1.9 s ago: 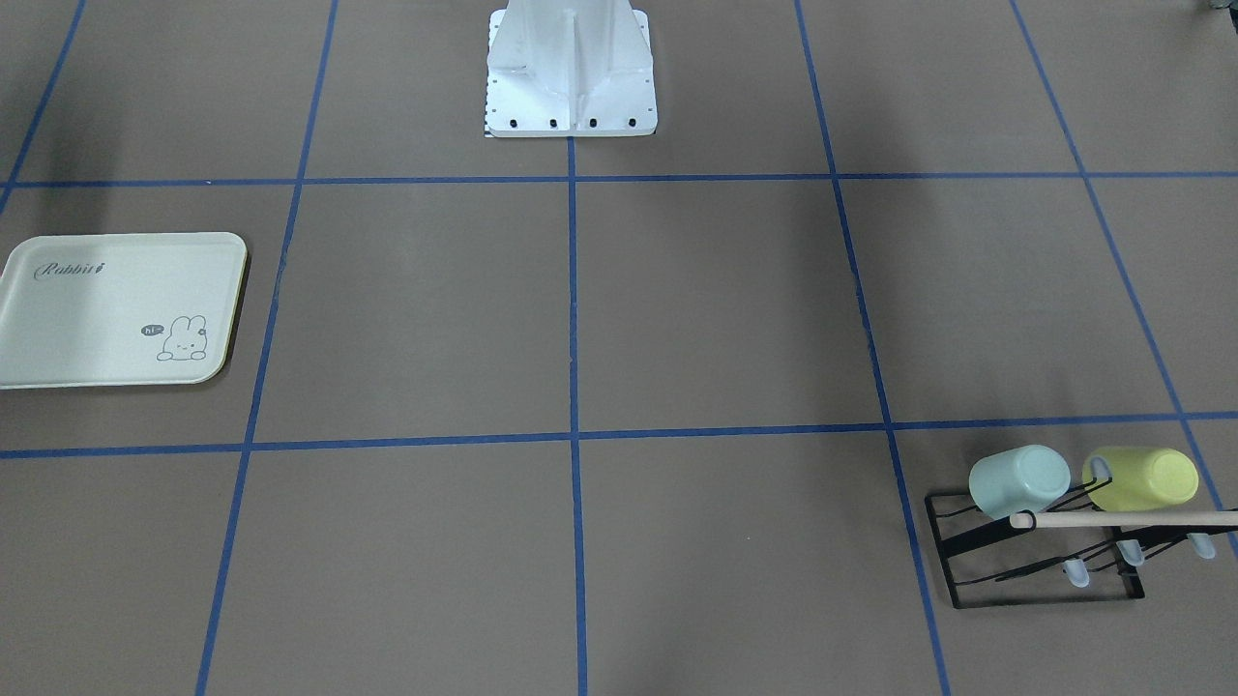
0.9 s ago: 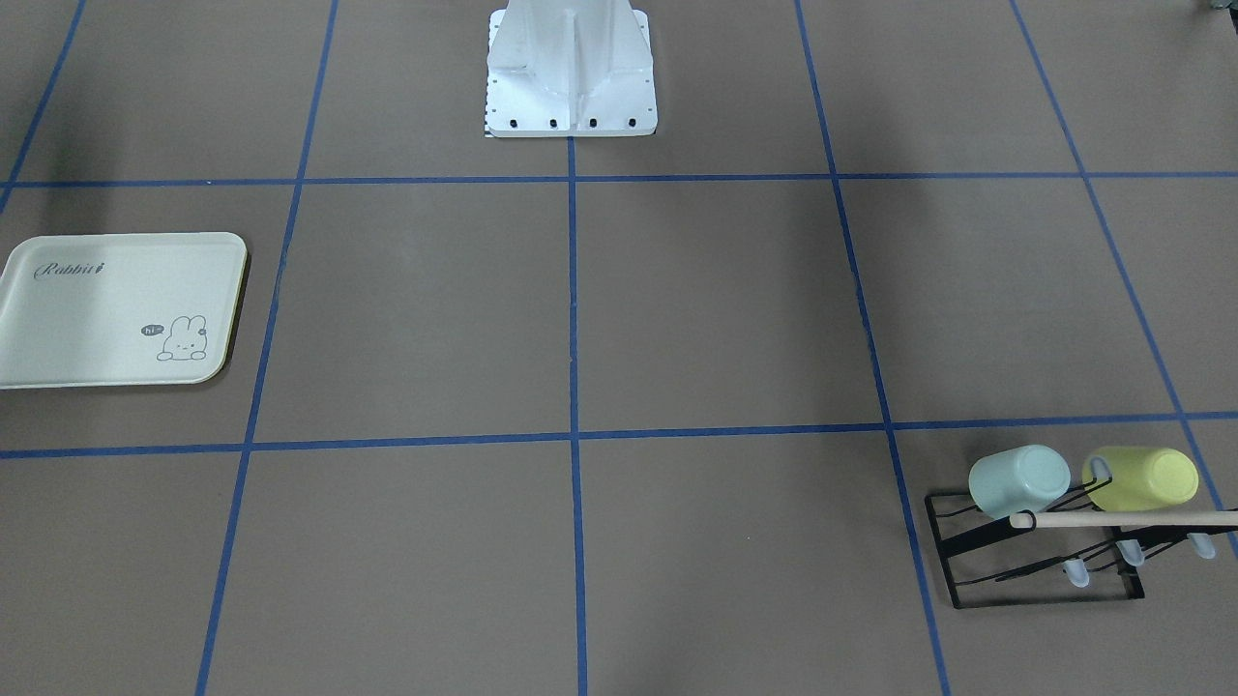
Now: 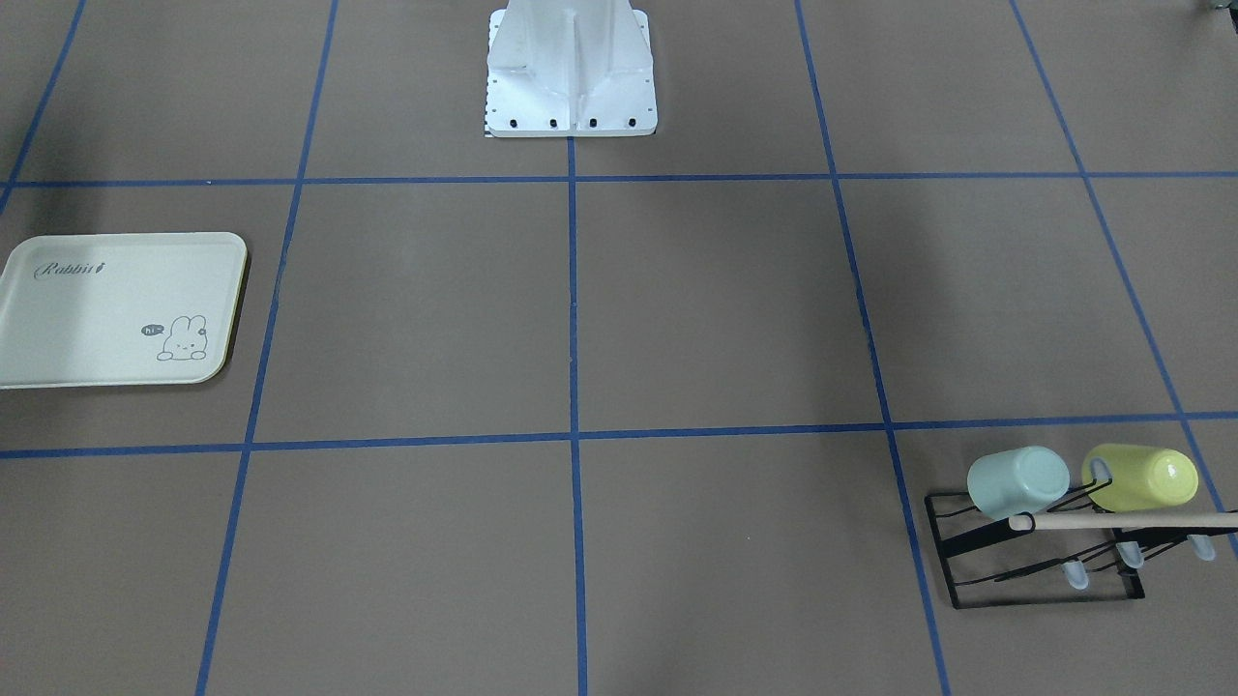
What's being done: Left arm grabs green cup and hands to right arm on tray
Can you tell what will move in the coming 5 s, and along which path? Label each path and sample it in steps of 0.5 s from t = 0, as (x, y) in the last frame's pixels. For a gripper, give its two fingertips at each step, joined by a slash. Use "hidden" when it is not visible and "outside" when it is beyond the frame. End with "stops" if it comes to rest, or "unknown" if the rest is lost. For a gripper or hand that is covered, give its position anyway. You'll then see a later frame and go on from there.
pale green cup: (1019, 481) (1019, 481) (1019, 481) (1019, 481) (1019, 481) (1019, 481) (1020, 481) (1056, 460) (1057, 422) (1002, 381) (870, 338)
robot's left gripper: outside (1236, 437)/(1141, 419) (1125, 475)/(1033, 467) (1084, 481)/(997, 473) (1071, 478)/(986, 470) (1064, 482)/(994, 476) (1058, 481)/(998, 475) (1098, 460)/(1032, 452) (1113, 391)/(1043, 385) (1057, 381)/(996, 379) (924, 357)/(877, 355)

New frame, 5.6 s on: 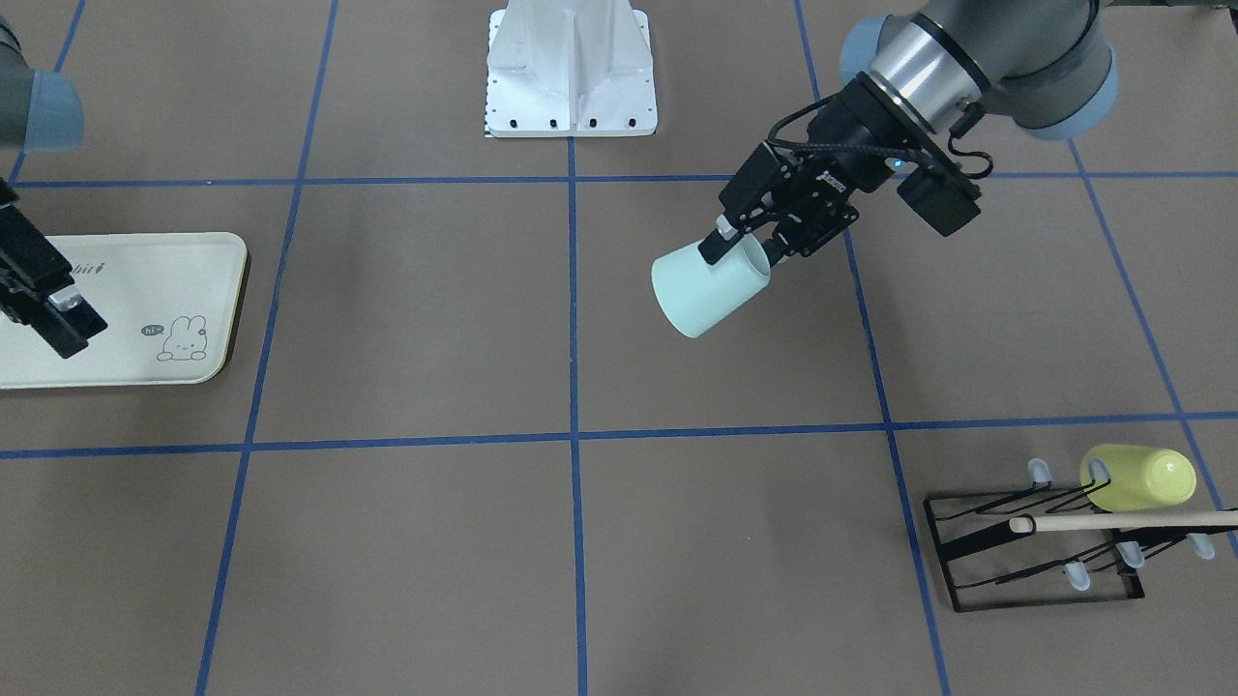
pale green cup: (710, 286) (640, 214) (571, 141) (525, 95) (515, 90) (506, 84) (501, 79) (497, 72) stops
robot's left gripper: (734, 277)/(696, 260) (633, 209)/(595, 176) (579, 151)/(539, 114) (545, 88)/(507, 43) (533, 72)/(496, 26) (536, 100)/(498, 60) (531, 97)/(493, 57) (527, 87)/(489, 46) (524, 81)/(486, 41) stops
robot's right gripper: (97, 334)/(80, 352) (254, 228)/(246, 282) (322, 117)/(334, 198) (335, 61)/(366, 151) (357, 5)/(402, 96) outside/(424, 74) outside/(453, 80) outside/(450, 85) outside/(457, 85) (419, 0)/(460, 89) outside/(462, 65)

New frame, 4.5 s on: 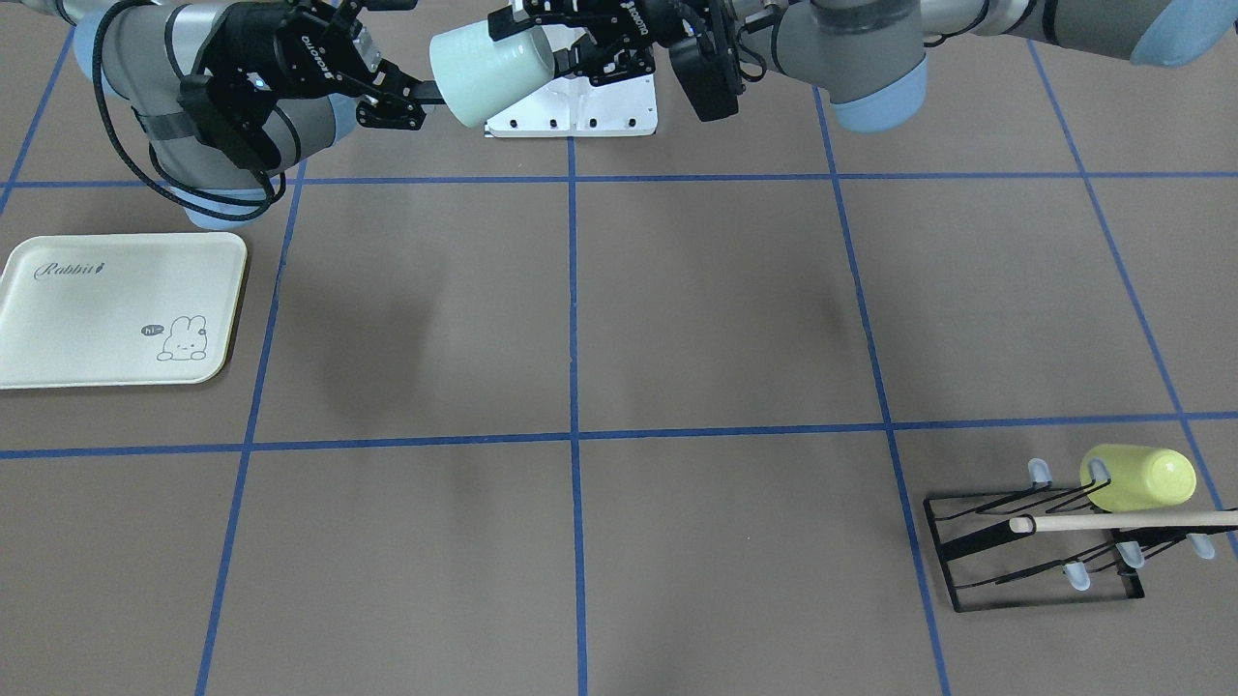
pale green cup: (491, 72) (490, 73) (479, 67) (463, 77) (387, 155) (277, 267) (196, 300) (124, 308) (51, 315) (56, 310) (85, 301)
robot's left gripper: (522, 79)/(484, 38) (522, 78)/(483, 38) (522, 79)/(483, 38) (539, 85)/(485, 22) (554, 101)/(500, 43) (640, 206)/(581, 175) (819, 280)/(746, 264) (1049, 296)/(965, 278) outside/(1189, 256) outside outside
robot's right gripper: outside/(460, 89) outside/(462, 66) (454, 10)/(464, 41) (447, 41)/(447, 44) (415, 116)/(415, 118) (287, 250)/(287, 252) (153, 332)/(152, 332) (58, 345)/(56, 346) (40, 319)/(38, 320) (73, 284)/(71, 285) (100, 279)/(86, 280)

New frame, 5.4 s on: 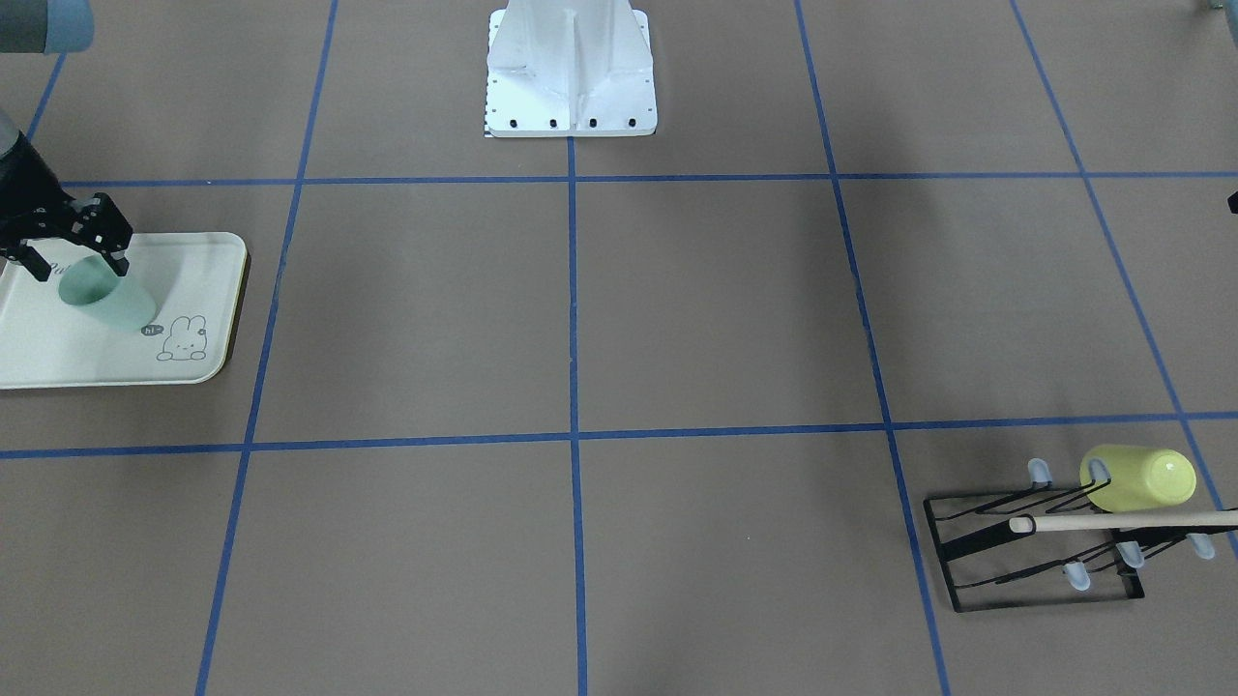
robot's left gripper: outside outside/(1232, 206) outside/(1229, 188) outside outside outside stops
robot's right gripper: (119, 274)/(56, 278) (67, 270)/outside outside outside outside outside outside outside outside stops

